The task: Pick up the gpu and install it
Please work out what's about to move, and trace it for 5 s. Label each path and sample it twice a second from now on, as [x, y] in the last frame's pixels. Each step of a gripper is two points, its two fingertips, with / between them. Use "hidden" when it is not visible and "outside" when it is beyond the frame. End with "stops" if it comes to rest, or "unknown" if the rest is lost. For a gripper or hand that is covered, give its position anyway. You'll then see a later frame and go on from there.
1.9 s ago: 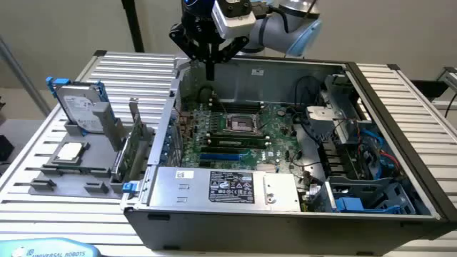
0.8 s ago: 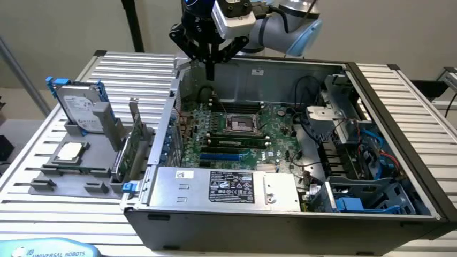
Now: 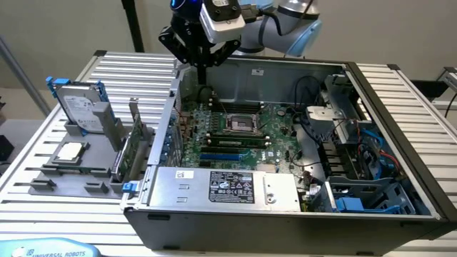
gripper: [203, 82]/[203, 82] [192, 85]/[192, 85] [179, 87]/[179, 87] [166, 88]/[165, 88] [153, 90]/[152, 90] [140, 92]/[140, 92] [128, 96]/[128, 96] [117, 99]/[117, 99] [108, 99]/[108, 99] stops

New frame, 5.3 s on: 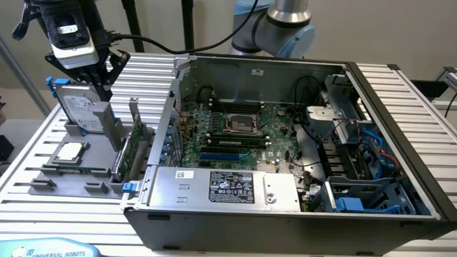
gripper: [108, 99]/[108, 99] [110, 100]/[106, 99] [116, 100]/[100, 99] [120, 102]/[97, 101] [122, 106]/[99, 105] [123, 111]/[100, 109] [124, 115]/[101, 114] [125, 120]/[103, 119] [127, 124]/[105, 122] [129, 127]/[107, 126] [131, 130]/[109, 129]

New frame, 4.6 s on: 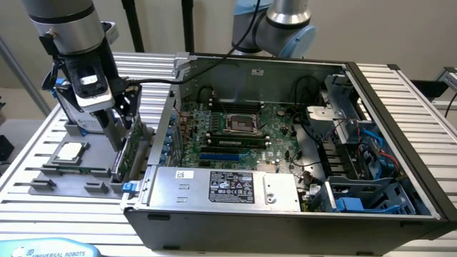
gripper: [129, 127]/[107, 126] [131, 131]/[109, 129] [132, 134]/[111, 132] [133, 137]/[112, 135] [134, 140]/[113, 138] [135, 143]/[115, 141] [136, 146]/[116, 144] stops

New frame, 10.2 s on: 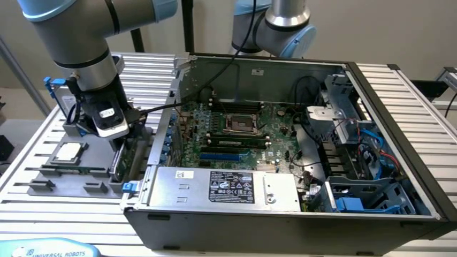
green graphics card: [126, 149] [126, 149] [126, 149] [124, 147] [121, 142] [118, 136] [115, 129] [113, 121] [113, 113] [117, 104] [125, 96]
gripper: [130, 148]/[122, 147] [130, 148]/[122, 147] [130, 147]/[122, 147] [129, 145]/[121, 145] [126, 138]/[118, 138] [123, 131]/[114, 131] [120, 123]/[111, 123] [117, 114]/[108, 114] [117, 105]/[108, 105] [121, 96]/[111, 95] [131, 85]/[120, 85]

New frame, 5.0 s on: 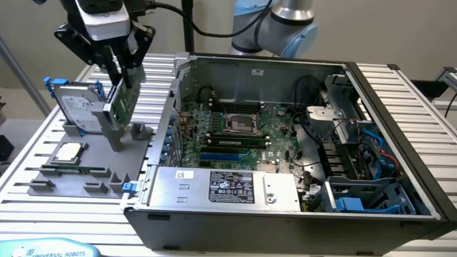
green graphics card: [125, 96] [135, 86] [146, 81] [159, 78] [173, 78] [187, 80] [202, 83] [217, 86] [232, 89] [243, 93] [253, 97]
gripper: [131, 85]/[120, 85] [141, 74]/[130, 74] [153, 65]/[142, 65] [167, 64]/[156, 64] [182, 65]/[171, 65] [197, 68]/[186, 67] [211, 71]/[201, 70] [225, 73]/[215, 73] [238, 77]/[228, 77] [250, 82]/[240, 82] [261, 87]/[252, 86]

